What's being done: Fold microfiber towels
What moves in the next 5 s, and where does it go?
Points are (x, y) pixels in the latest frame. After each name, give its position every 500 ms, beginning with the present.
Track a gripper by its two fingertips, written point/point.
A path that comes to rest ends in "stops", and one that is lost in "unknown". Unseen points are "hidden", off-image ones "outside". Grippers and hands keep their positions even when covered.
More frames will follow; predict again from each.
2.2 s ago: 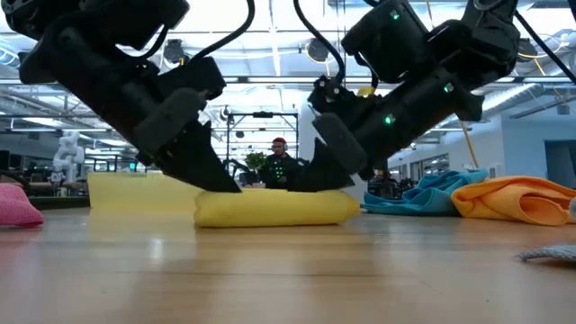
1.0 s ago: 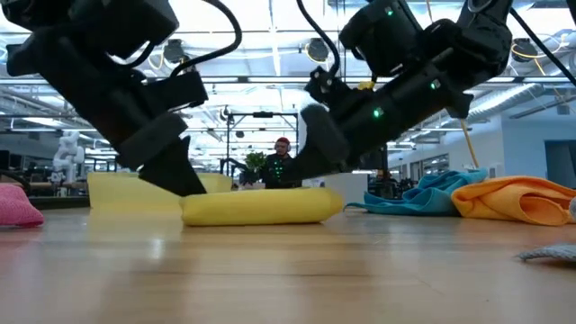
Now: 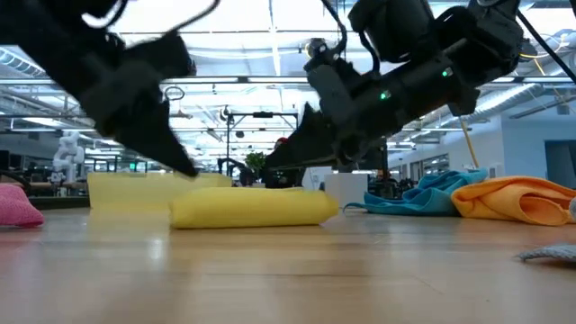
yellow microfiber towel: (254, 208) (249, 207) (244, 207) (244, 207) (239, 209) (239, 207) (236, 209) (229, 208) (228, 209) (238, 210) (280, 212)
robot's left gripper: (194, 175)/(197, 176) (178, 204)/(181, 211) (176, 203)/(176, 208) (175, 204)/(175, 210) (199, 169)/(202, 170) (175, 200)/(175, 205) (176, 198)/(174, 202) (174, 199)/(169, 201) (164, 193)/(156, 194) (172, 215)/(161, 221) (193, 221)/(175, 228)
robot's right gripper: (269, 166)/(270, 167) (287, 196)/(288, 197) (269, 164)/(270, 165) (268, 206)/(270, 206) (267, 174)/(268, 174) (280, 199)/(281, 199) (283, 192)/(283, 192) (297, 203)/(298, 203) (294, 171)/(295, 171) (293, 171)/(294, 172) (294, 136)/(295, 136)

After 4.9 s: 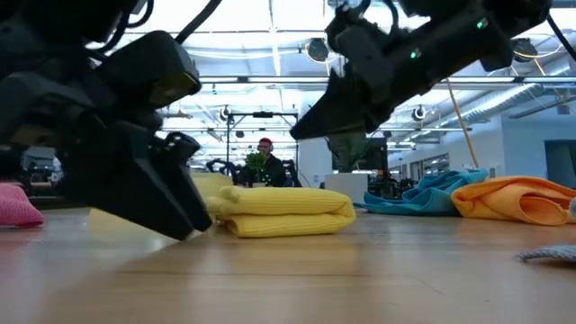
translucent yellow plastic bin: (160, 192) (160, 192) (160, 192) (160, 192) (160, 192) (161, 192) (170, 192) (208, 191) (230, 190) stops
robot's left gripper: (204, 228)/(184, 235) (229, 145)/(233, 145) (222, 208)/(227, 214) (216, 141)/(224, 143) (188, 150)/(197, 153) (205, 163)/(205, 163) (229, 186)/(229, 186) (261, 166)/(261, 166) (256, 104)/(256, 103) (202, 134)/(202, 134) (178, 119)/(178, 120)
robot's right gripper: (295, 136)/(296, 136) (266, 179)/(266, 180) (280, 195)/(279, 195) (272, 166)/(272, 166) (267, 152)/(267, 153) (268, 153)/(268, 154) (268, 153)/(268, 154) (277, 130)/(277, 131) (294, 112)/(291, 115) (288, 207)/(273, 183) (300, 240)/(290, 226)

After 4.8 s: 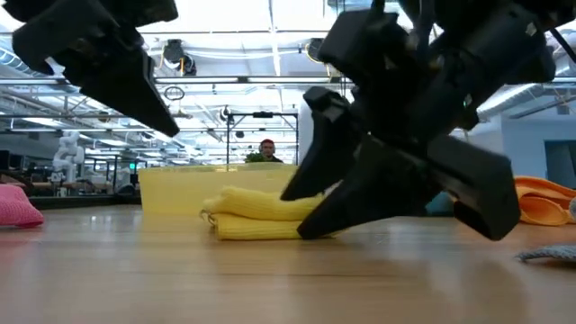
yellow microfiber towel: (275, 212) (266, 210) (239, 76) (269, 114) (279, 155) (272, 170) (272, 188) (271, 193) stops
translucent yellow plastic bin: (230, 190) (230, 190) (230, 190) (230, 190) (230, 190) (230, 190) (233, 190) (234, 190) (237, 190) (243, 190) (244, 190)
robot's left gripper: (178, 133)/(178, 134) (165, 77)/(165, 77) (142, 35)/(142, 35) (152, 36)/(151, 35) (156, 64)/(156, 63) (153, 58)/(153, 58) stops
robot's right gripper: (304, 229)/(288, 206) (286, 209)/(285, 208) outside (278, 77)/(278, 77) (273, 120)/(273, 119) (261, 143)/(261, 143) (269, 172)/(270, 172) (258, 170)/(265, 172) (259, 161)/(265, 164) (257, 191)/(258, 191) (258, 167)/(262, 170)

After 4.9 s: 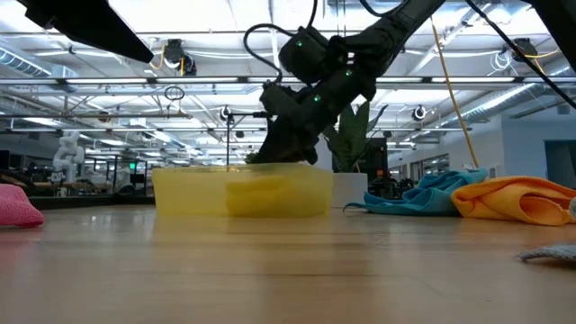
yellow microfiber towel: (272, 194) (278, 196) (288, 197) (292, 198) (306, 200) (296, 199) (287, 199) (276, 199) (258, 198) (250, 198) (248, 198)
translucent yellow plastic bin: (242, 190) (249, 190) (255, 190) (257, 190) (265, 192) (256, 192) (246, 192) (238, 192) (234, 192) (224, 192) (219, 192)
robot's left gripper: (152, 59)/(153, 59) (152, 59)/(153, 59) (152, 59)/(153, 59) (153, 60)/(153, 59) (151, 66)/(151, 65) (172, 129)/(173, 129) (197, 166)/(198, 167) (173, 197)/(174, 198) (182, 197)/(184, 198) (206, 184)/(207, 184) (238, 186)/(239, 186)
robot's right gripper: (254, 170)/(257, 173) (296, 197)/(299, 196) (298, 172)/(298, 172) (293, 198)/(293, 198) (304, 179)/(304, 179) (369, 165)/(370, 165) (350, 187)/(350, 187) (309, 188)/(309, 188) (308, 176)/(308, 176) (292, 175)/(292, 175) (285, 153)/(285, 153)

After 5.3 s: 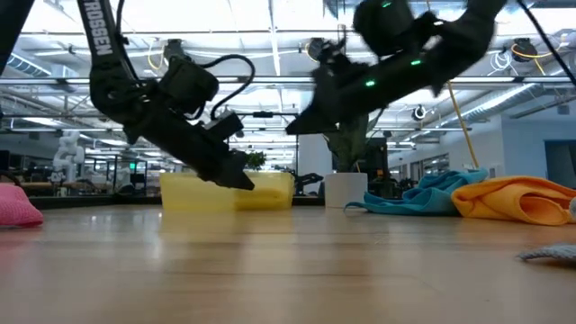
pink microfiber towel: (14, 206) (14, 206) (15, 205) (31, 206) (52, 210) (52, 210) (83, 202) (136, 187) (210, 163) (223, 166) (222, 175)
robot's left gripper: (253, 189)/(254, 189) (237, 140)/(237, 140) (19, 151)/(15, 150) outside (132, 156)/(132, 156) outside outside (230, 94)/(227, 94) (250, 122)/(248, 118) (227, 180)/(226, 176) (224, 187)/(223, 184)
robot's right gripper: (289, 133)/(289, 133) (336, 144)/(336, 144) (323, 140)/(323, 140) (321, 141)/(321, 141) (320, 142)/(320, 142) (324, 153)/(324, 153) (324, 150)/(324, 150) (329, 137)/(329, 137) (339, 150)/(339, 150) (348, 186)/(336, 176) (293, 206)/(279, 184)

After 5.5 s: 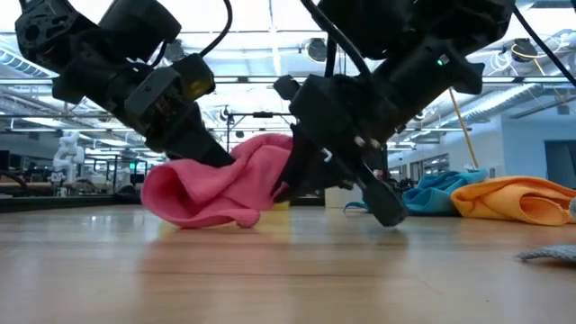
pink microfiber towel: (220, 184) (238, 177) (248, 171) (260, 167) (272, 162) (284, 157) (288, 136) (277, 117) (224, 112) (224, 106) (236, 153)
robot's left gripper: (235, 171)/(234, 168) (230, 130)/(227, 123) (241, 95)/(219, 80) (255, 90)/(230, 87) (253, 146)/(233, 168) (272, 187)/(268, 199) (233, 97)/(233, 98) outside outside outside (172, 90)/(171, 90)
robot's right gripper: (279, 199)/(278, 197) (286, 112)/(286, 112) (286, 43)/(286, 43) outside outside outside outside outside outside outside (343, 55)/(343, 55)

